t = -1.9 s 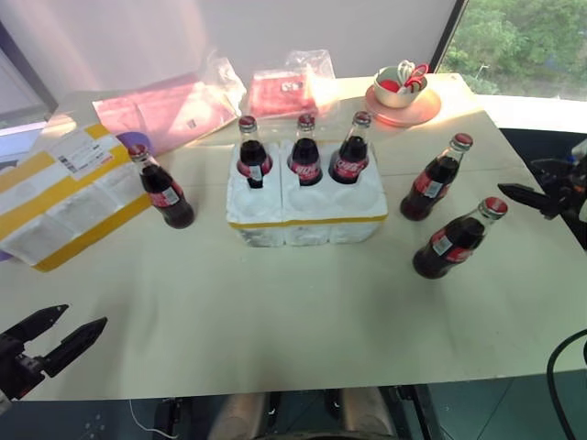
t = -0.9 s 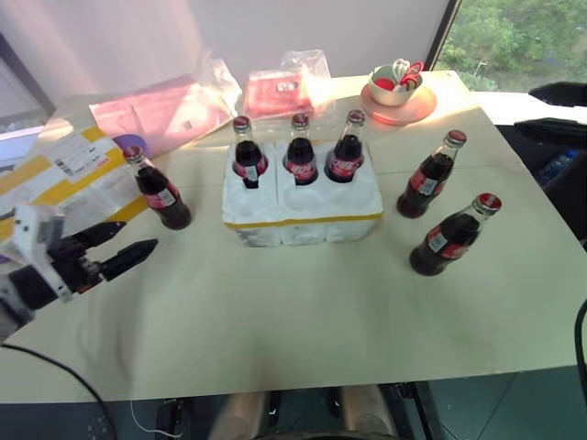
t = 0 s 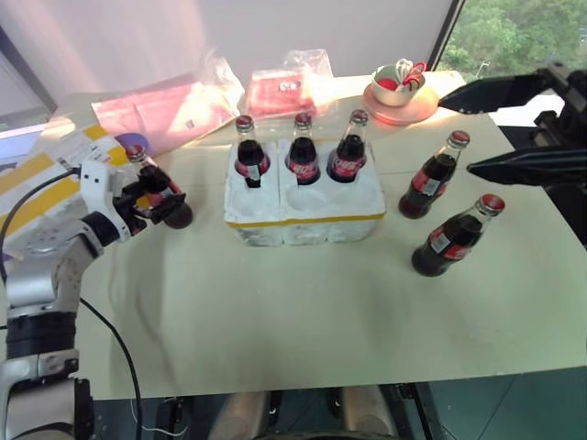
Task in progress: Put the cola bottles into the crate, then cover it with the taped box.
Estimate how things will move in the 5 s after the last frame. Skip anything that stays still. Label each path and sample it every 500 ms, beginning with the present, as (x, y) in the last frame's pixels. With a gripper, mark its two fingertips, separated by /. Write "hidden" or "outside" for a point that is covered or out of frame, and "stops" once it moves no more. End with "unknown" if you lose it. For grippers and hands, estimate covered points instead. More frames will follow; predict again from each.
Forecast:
glass cola bottle: (163, 190) (166, 190) (206, 165) (239, 159) (250, 178) (257, 187) stops
glass cola bottle: (455, 241) (455, 241) (455, 241) (455, 241) (455, 241) (455, 241) (455, 241) (455, 241) (459, 219) (468, 164) (388, 149)
left gripper: (152, 181)/(186, 194) (158, 182)/(193, 192) (209, 159)/(236, 181) (250, 152)/(269, 181) (262, 165)/(278, 196) (265, 180)/(281, 216) (266, 195)/(276, 236) (267, 210)/(270, 257) (269, 214)/(270, 263) (271, 211)/(272, 258) (263, 193)/(269, 237)
right gripper: (437, 103)/(466, 168) (425, 114)/(444, 176) (430, 122)/(436, 180) (433, 131)/(430, 185) (436, 141)/(423, 187) (442, 160)/(424, 199) (457, 196)/(432, 226) (472, 233)/(441, 254) (476, 217)/(440, 230) (477, 148)/(441, 163) (392, 138)/(358, 150)

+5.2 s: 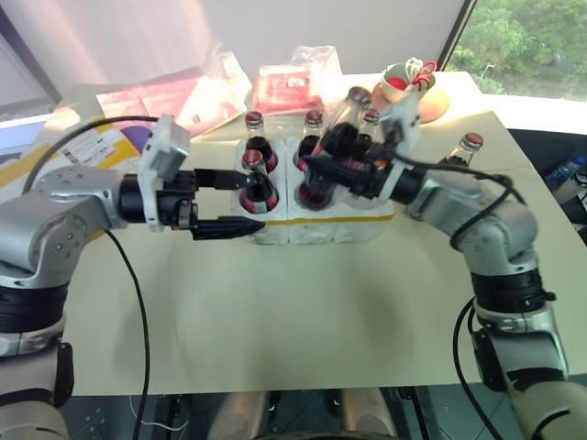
glass cola bottle: (333, 153) (311, 182) stops
glass cola bottle: (433, 181) (433, 181) (433, 181) (433, 181) (434, 178) (424, 156) (398, 136) (379, 156) (361, 176) (357, 184) (360, 184)
left gripper: (258, 181)/(266, 225) (259, 176)/(265, 219) (266, 174)/(275, 219) (279, 167)/(288, 211) (274, 167)/(285, 212) (271, 165)/(283, 210) (270, 166)/(282, 211) (266, 168)/(278, 213) (262, 171)/(275, 215) (186, 175)/(210, 208) (52, 178)/(98, 191)
right gripper: (335, 149)/(303, 159) (316, 167)/(292, 193) (479, 199)/(442, 209) (467, 182)/(427, 189) (447, 169)/(411, 173) (426, 146)/(392, 149) (396, 126)/(361, 133) (377, 142)/(344, 157) (359, 158)/(328, 181) (388, 150)/(362, 181) (443, 126)/(427, 164)

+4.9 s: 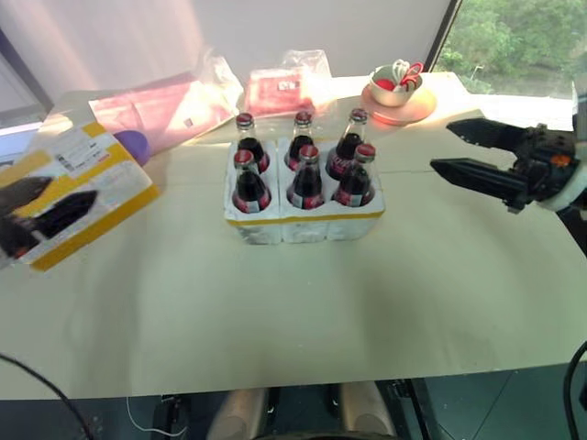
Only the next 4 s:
white foam box with yellow tape: (70, 194) (70, 194) (70, 194) (70, 194) (68, 181) (134, 73) (269, 88) (307, 117) (315, 145)
left gripper: (52, 178)/(98, 191) outside outside (7, 225)/(18, 243) (6, 214)/(20, 231) (28, 106)/(45, 124) (144, 92)/(152, 113) (194, 116)/(200, 137) (213, 126)/(216, 147)
right gripper: (446, 126)/(429, 163) (434, 130)/(420, 165) (449, 127)/(434, 162) (466, 123)/(450, 159) (482, 134)/(463, 168) (494, 135)/(470, 165) (497, 146)/(471, 174) stops

